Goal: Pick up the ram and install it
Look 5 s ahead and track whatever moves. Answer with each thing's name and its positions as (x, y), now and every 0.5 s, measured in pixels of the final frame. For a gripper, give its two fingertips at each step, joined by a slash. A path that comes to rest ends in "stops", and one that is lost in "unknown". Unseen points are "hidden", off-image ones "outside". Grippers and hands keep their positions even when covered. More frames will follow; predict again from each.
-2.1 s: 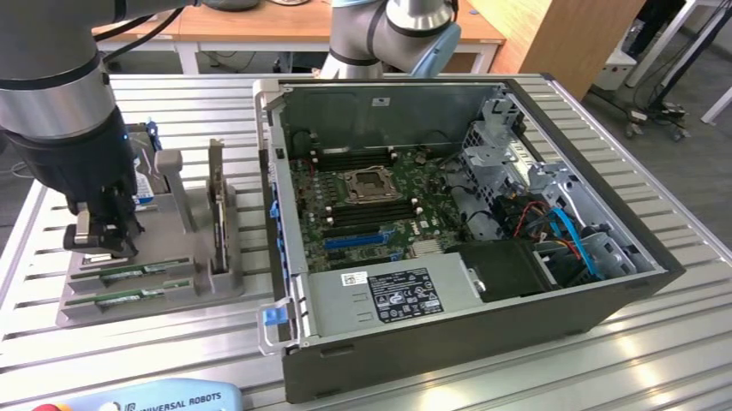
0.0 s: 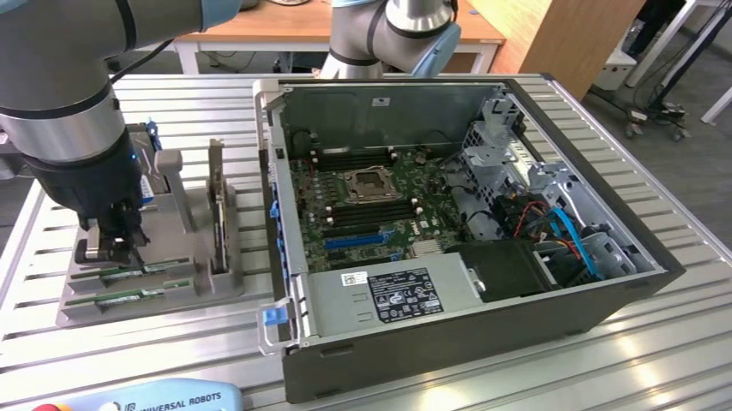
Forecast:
gripper: (136, 245)/(131, 264) (136, 246)/(131, 265) (135, 248)/(131, 267) (135, 250)/(131, 269) (137, 252)/(132, 271) (138, 254)/(133, 273) (138, 256)/(134, 275) (138, 258)/(134, 277) (138, 260)/(134, 279) stops

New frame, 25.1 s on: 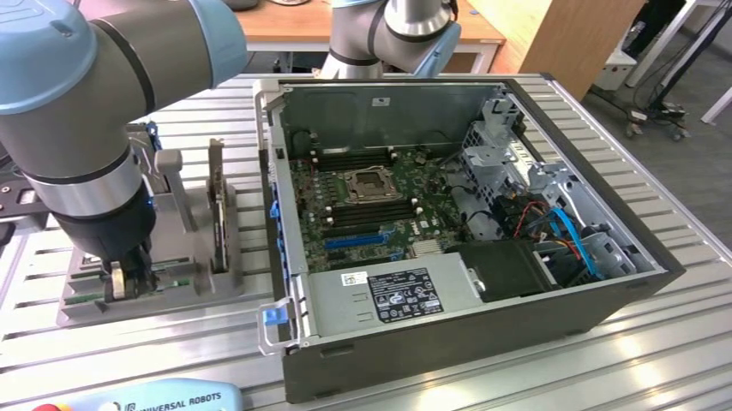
green RAM stick: (127, 293) (126, 292) (126, 290) (125, 288) (123, 286) (121, 283) (119, 280) (117, 278) (116, 276) (113, 273) (111, 270)
gripper: (145, 286)/(145, 287) (144, 285)/(144, 286) (143, 283)/(143, 284) (142, 282)/(142, 283) (141, 279)/(141, 280) (139, 277)/(139, 278) (137, 274)/(137, 275) (136, 271)/(136, 272) (134, 269)/(134, 270) (132, 265)/(132, 266) (130, 262)/(130, 263)

